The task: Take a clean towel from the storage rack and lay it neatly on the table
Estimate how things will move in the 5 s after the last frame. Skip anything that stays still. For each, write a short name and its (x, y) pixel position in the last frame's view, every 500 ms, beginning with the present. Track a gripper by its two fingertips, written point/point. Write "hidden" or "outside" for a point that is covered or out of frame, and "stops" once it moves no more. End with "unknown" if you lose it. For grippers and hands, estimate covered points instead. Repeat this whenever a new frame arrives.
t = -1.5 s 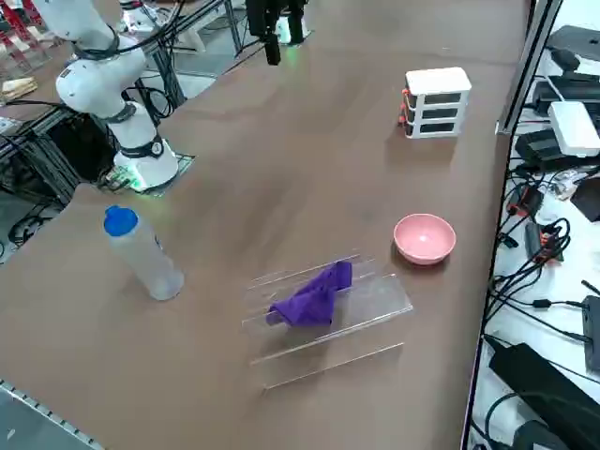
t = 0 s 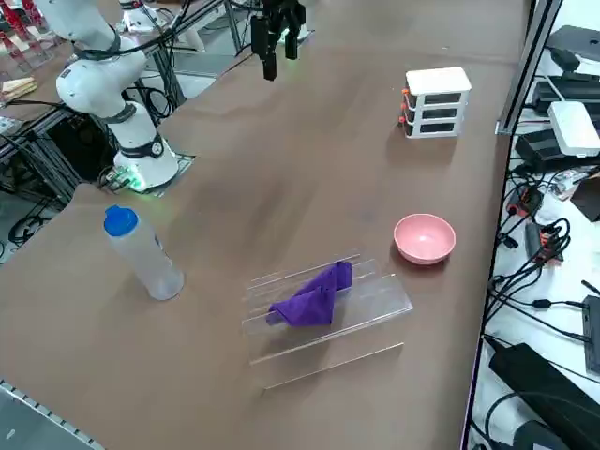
purple towel: (314, 298) (314, 298) (314, 298) (314, 298) (314, 298) (314, 298) (314, 298) (315, 298) (314, 285) (312, 231) (310, 177)
gripper: (266, 80)/(288, 60) (277, 91)/(297, 72) (290, 132)/(295, 116) (312, 205)/(316, 185) (306, 277)/(313, 252) (305, 312)/(311, 285) (313, 319)/(318, 292) (315, 319)/(317, 307) (319, 309)/(319, 308) (332, 217)/(332, 216) (309, 126)/(309, 125)

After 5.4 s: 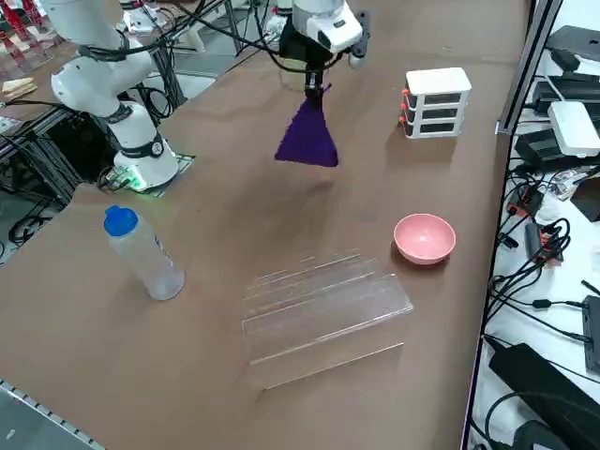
purple towel: (308, 137) (312, 156) (315, 175) (318, 191) (321, 197) (320, 201) stops
gripper: (309, 106)/(309, 105) (313, 88)/(313, 87) (315, 149)/(315, 148) (303, 208)/(304, 207) (305, 222)/(308, 216) (296, 247)/(311, 221) (309, 234)/(322, 208) (305, 239)/(320, 215) (302, 244)/(317, 221) (305, 241)/(315, 226) (306, 241)/(314, 228)

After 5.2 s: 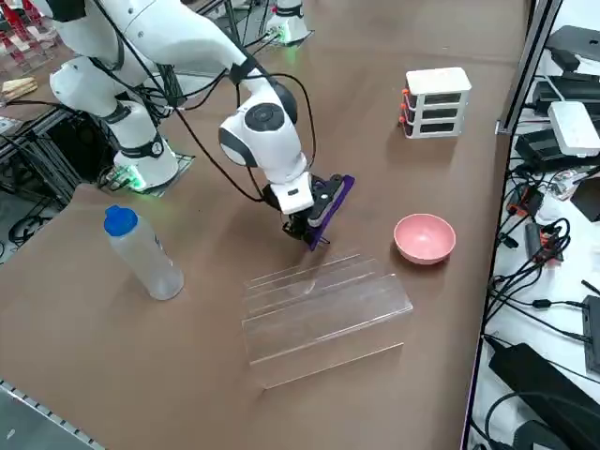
purple towel: (321, 204) (320, 205) (320, 205) (320, 205) (318, 203) (316, 201) (315, 198) stops
gripper: (306, 240)/(313, 229) (306, 240)/(312, 231) (309, 237)/(310, 235) (317, 227)/(317, 226) (311, 191)/(311, 191) (290, 168)/(291, 168) (283, 156)/(283, 156) (283, 147)/(283, 146) (282, 145)/(282, 144) (278, 150)/(285, 134) (291, 143)/(301, 123)

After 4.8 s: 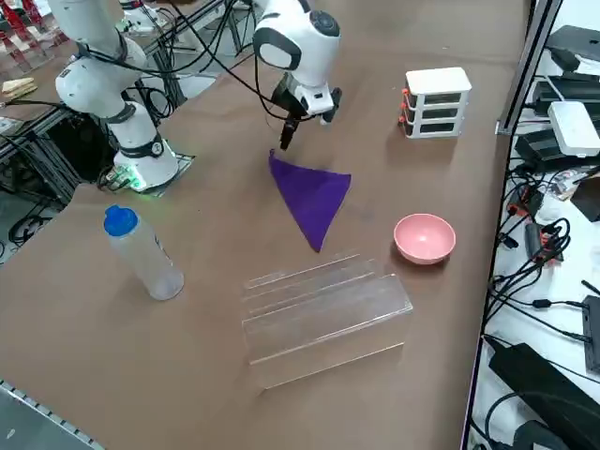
gripper: (278, 149)/(287, 129) (307, 144)/(322, 126) (332, 161)/(349, 151) (349, 165)/(362, 160) (344, 180)/(357, 176) (339, 180)/(350, 178) (339, 179)/(350, 177) (338, 182)/(348, 180) (340, 182)/(346, 181) stops

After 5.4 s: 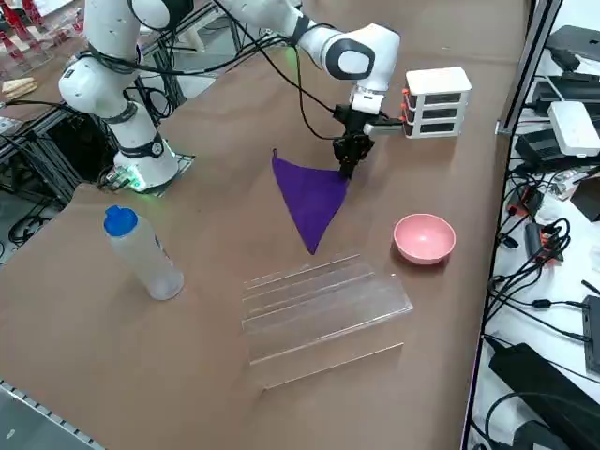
purple towel: (310, 197) (310, 197) (310, 197) (310, 197) (310, 197) (310, 196) (310, 196) (310, 197) (310, 198) (295, 200) (284, 202)
gripper: (341, 179)/(341, 179) (340, 179)/(341, 179) (340, 179)/(341, 179) (339, 179)/(342, 179) (340, 179)/(341, 179) (342, 177)/(342, 177) (336, 175)/(336, 175) (304, 178)/(304, 178) (267, 180)/(267, 180) (233, 183)/(233, 183) (215, 188)/(215, 188)

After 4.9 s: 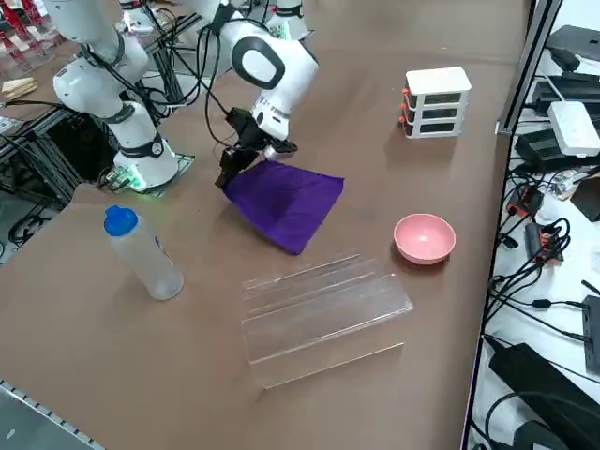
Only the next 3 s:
gripper: (215, 186)/(215, 186) (216, 195)/(220, 194) (212, 196)/(230, 190) (238, 173)/(259, 163) (273, 142)/(300, 126) (287, 123)/(308, 98) (285, 73)/(303, 50)

